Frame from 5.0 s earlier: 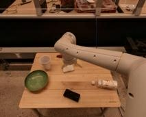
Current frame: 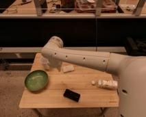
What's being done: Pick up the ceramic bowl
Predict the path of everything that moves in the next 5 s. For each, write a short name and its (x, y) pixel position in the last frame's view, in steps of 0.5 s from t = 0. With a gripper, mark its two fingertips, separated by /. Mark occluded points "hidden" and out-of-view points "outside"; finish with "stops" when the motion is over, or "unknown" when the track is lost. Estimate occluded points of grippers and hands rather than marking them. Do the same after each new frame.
robot's right gripper: (61, 71)/(52, 70) (61, 71)/(51, 69) (61, 71)/(51, 69) (61, 71)/(52, 69) (56, 73)/(46, 71) (57, 74)/(48, 72) (53, 75)/(43, 73) (54, 76)/(44, 73) (53, 77)/(44, 74) (54, 77)/(44, 75) (53, 78)/(44, 76)

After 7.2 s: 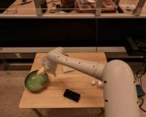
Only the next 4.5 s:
green ceramic bowl: (36, 81) (36, 81) (36, 81) (35, 81) (35, 82) (34, 82) (33, 83) (34, 83) (35, 80) (35, 75)
robot's right gripper: (54, 76)/(39, 76) (52, 77)/(38, 80) (53, 77)/(39, 80) (49, 79)/(41, 80) (49, 79)/(42, 81) (47, 80)/(43, 81) (45, 80)/(44, 81) (47, 81)/(46, 81) (47, 78)/(46, 78) (49, 74)/(48, 74)

